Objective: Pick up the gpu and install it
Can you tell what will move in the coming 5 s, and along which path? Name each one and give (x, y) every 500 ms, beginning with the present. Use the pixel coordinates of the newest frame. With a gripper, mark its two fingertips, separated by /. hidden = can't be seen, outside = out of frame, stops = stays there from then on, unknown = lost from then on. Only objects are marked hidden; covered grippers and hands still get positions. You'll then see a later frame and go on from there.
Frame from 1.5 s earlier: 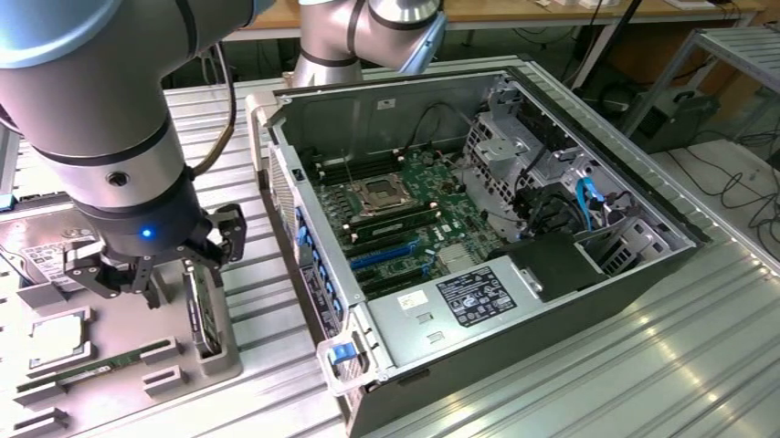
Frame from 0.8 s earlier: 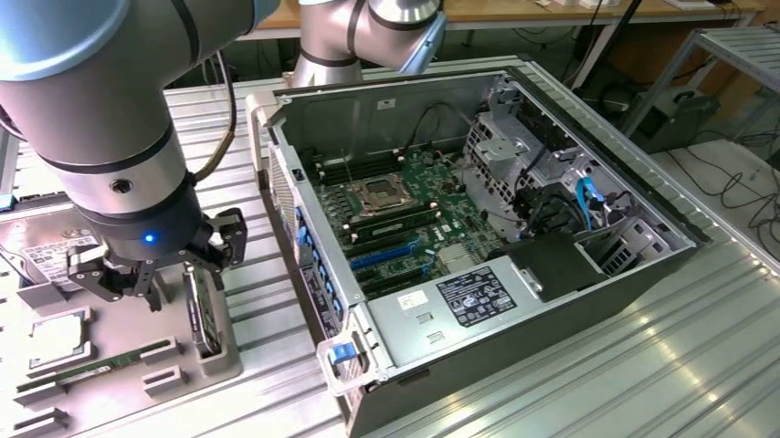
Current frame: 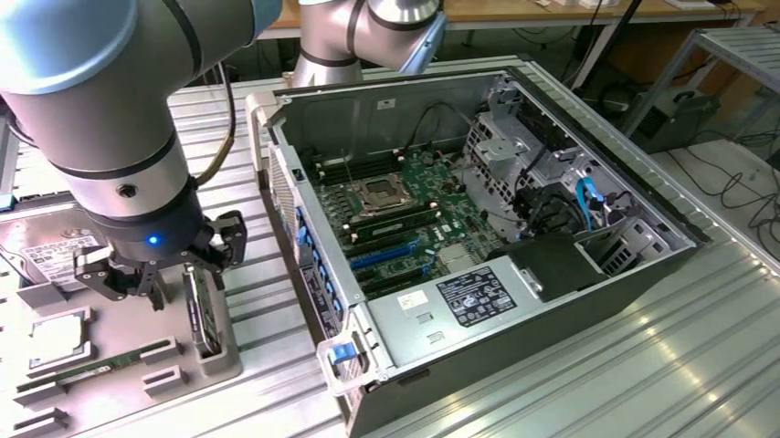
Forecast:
gripper: (218, 285)/(163, 302) (218, 285)/(165, 303) (219, 290)/(168, 307) (215, 297)/(177, 310) (212, 300)/(182, 310) (207, 302)/(190, 308) (207, 302)/(190, 308) (207, 302)/(190, 308) (206, 301)/(189, 306) (205, 297)/(188, 302) (203, 291)/(186, 296)

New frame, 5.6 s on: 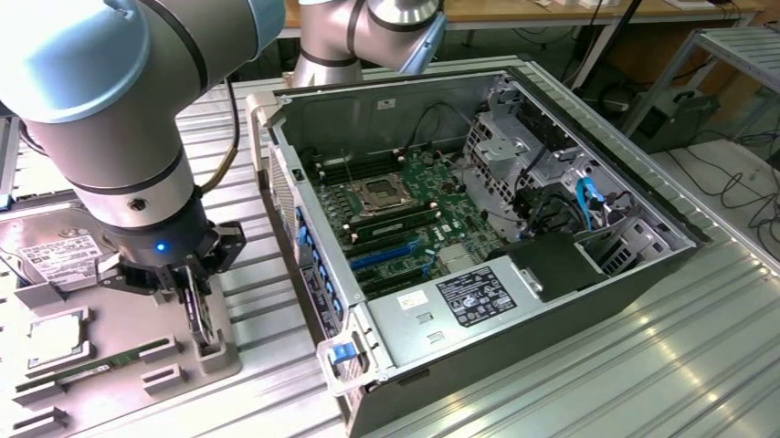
graphics card: (197, 305) (196, 303) (193, 299) (189, 293) (186, 288) (184, 284) (183, 281) (181, 278) (179, 276) (178, 274) (177, 270)
gripper: (203, 290)/(186, 296) (203, 289)/(185, 294) (200, 282)/(183, 287) (198, 277)/(181, 282) (197, 272)/(178, 278) (195, 269)/(177, 274) (194, 266)/(175, 271) (193, 264)/(174, 269) (192, 261)/(173, 266) stops

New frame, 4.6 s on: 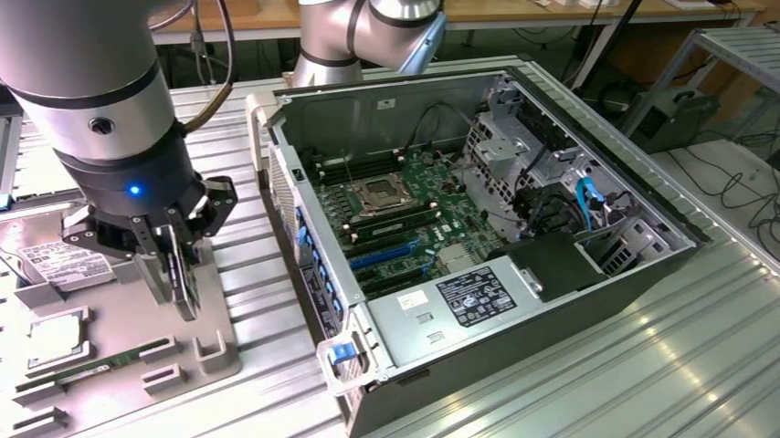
graphics card: (178, 273) (176, 269) (175, 267) (174, 264) (173, 262) (172, 260) (170, 256) (167, 242) (161, 212) (156, 186) (155, 155)
gripper: (191, 258)/(172, 263) (190, 255)/(170, 260) (189, 253)/(169, 258) (188, 251)/(169, 256) (188, 249)/(168, 254) (187, 246)/(167, 252) (186, 244)/(166, 249) (185, 237)/(165, 243) (178, 214)/(156, 220) (168, 181)/(143, 186) (168, 146)/(142, 151)

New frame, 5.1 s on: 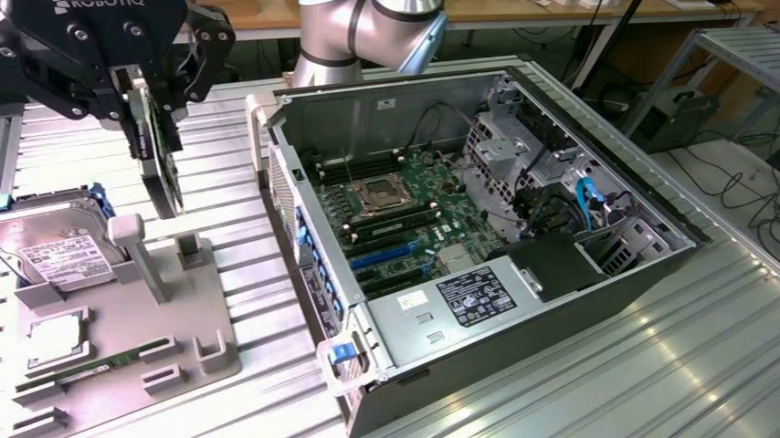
graphics card: (155, 148) (177, 145) (193, 142) (200, 140) (208, 139) (216, 137) (221, 137) (227, 136) (234, 135) (241, 134) (249, 133)
gripper: (174, 146)/(148, 150) (204, 141)/(179, 146) (209, 140)/(184, 145) (213, 140)/(189, 144) (220, 139)/(195, 143) (226, 138)/(202, 142) (231, 137)/(207, 141) (236, 136)/(213, 141) (243, 135)/(220, 140) (251, 134)/(228, 139) (258, 133)/(235, 138)

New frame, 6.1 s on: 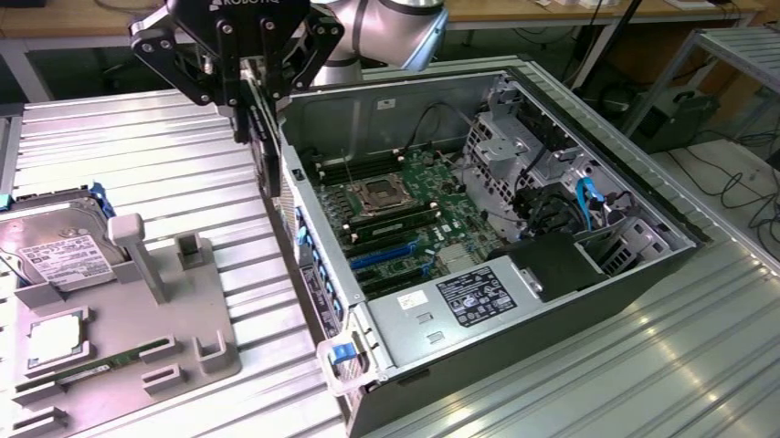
graphics card: (264, 130) (269, 129) (274, 129) (279, 128) (289, 127) (296, 126) (300, 125) (305, 125) (311, 124) (317, 124) (324, 123)
gripper: (269, 132)/(247, 136) (273, 131)/(251, 135) (278, 131)/(256, 135) (285, 130)/(264, 134) (292, 129)/(271, 133) (297, 128)/(276, 132) (302, 128)/(281, 132) (306, 127)/(285, 131) (311, 127)/(290, 131) (317, 126)/(297, 130) (323, 126)/(303, 130)

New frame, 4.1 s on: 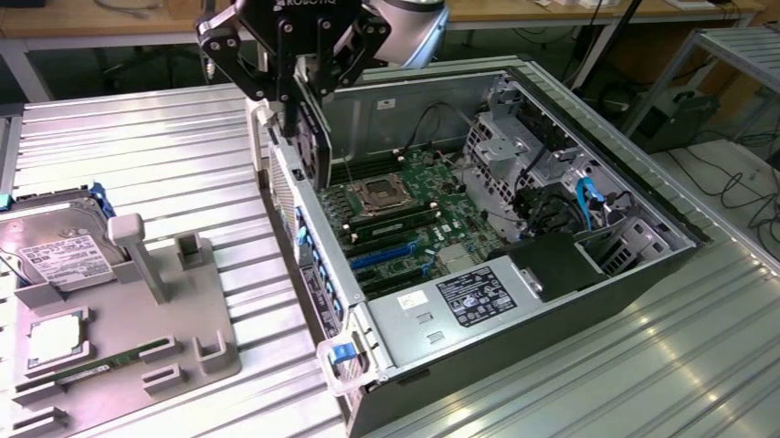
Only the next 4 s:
graphics card: (312, 124) (319, 123) (326, 123) (333, 122) (339, 121) (345, 120) (352, 118) (357, 118) (364, 117)
gripper: (311, 127)/(291, 131) (318, 126)/(298, 130) (324, 126)/(304, 129) (330, 125)/(311, 129) (337, 124)/(318, 128) (343, 124)/(324, 128) (350, 123)/(332, 127) (355, 123)/(336, 126) (361, 122)/(342, 126)

